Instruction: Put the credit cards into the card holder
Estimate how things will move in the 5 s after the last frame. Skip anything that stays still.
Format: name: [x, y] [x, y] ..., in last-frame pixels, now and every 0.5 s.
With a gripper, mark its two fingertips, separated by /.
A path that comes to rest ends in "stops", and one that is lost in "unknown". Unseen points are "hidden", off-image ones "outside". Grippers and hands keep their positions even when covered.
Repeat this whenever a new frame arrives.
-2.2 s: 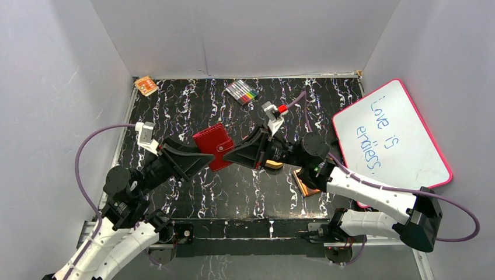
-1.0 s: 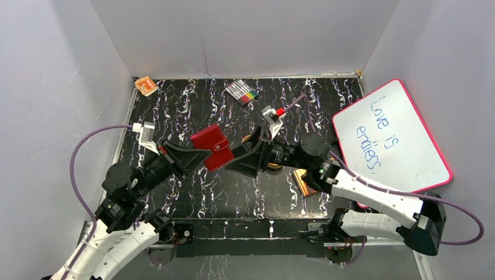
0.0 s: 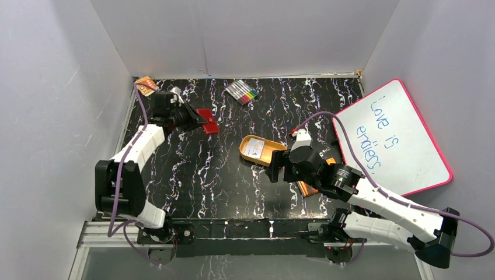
red card holder: [207, 121] [199, 114] [198, 116] [200, 115] [200, 114] [200, 114] [200, 115] [200, 115] [201, 115] [203, 113] [205, 112]
robot's left gripper: [206, 121]/[206, 121] [198, 114]/[198, 113] [197, 116]/[197, 116] [198, 118]/[199, 115] [197, 118]/[199, 112] [196, 119]/[198, 113] [195, 120]/[198, 114] [194, 122]/[198, 115] [195, 121]/[199, 116] [200, 120]/[204, 116] [201, 120]/[205, 115]
robot's right gripper: [267, 171]/[288, 167] [273, 174]/[293, 170] [275, 175]/[296, 171] stops

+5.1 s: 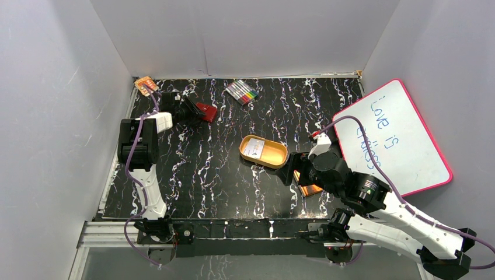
orange oval tray: [263, 152] [263, 152] [263, 152] [263, 152] [263, 152] [263, 152] [264, 151] [265, 144] [265, 137] stops
robot's left gripper: [201, 120]/[205, 115] [199, 123]/[205, 117] [195, 129]/[204, 121] [182, 145]/[201, 139] [168, 159]/[189, 152] [164, 164]/[185, 155] [164, 164]/[185, 155] [164, 164]/[186, 156] [162, 165]/[183, 155] [172, 145]/[194, 133] [175, 132]/[197, 124]
robot's right gripper: [277, 171]/[297, 169] [276, 171]/[296, 169] [276, 169]/[296, 166] [270, 159]/[293, 156] [282, 152]/[297, 155] [283, 158]/[290, 160] [285, 156]/[289, 157] [286, 144]/[288, 145] [279, 135]/[298, 142] [301, 124]/[323, 132] [305, 109]/[328, 112]

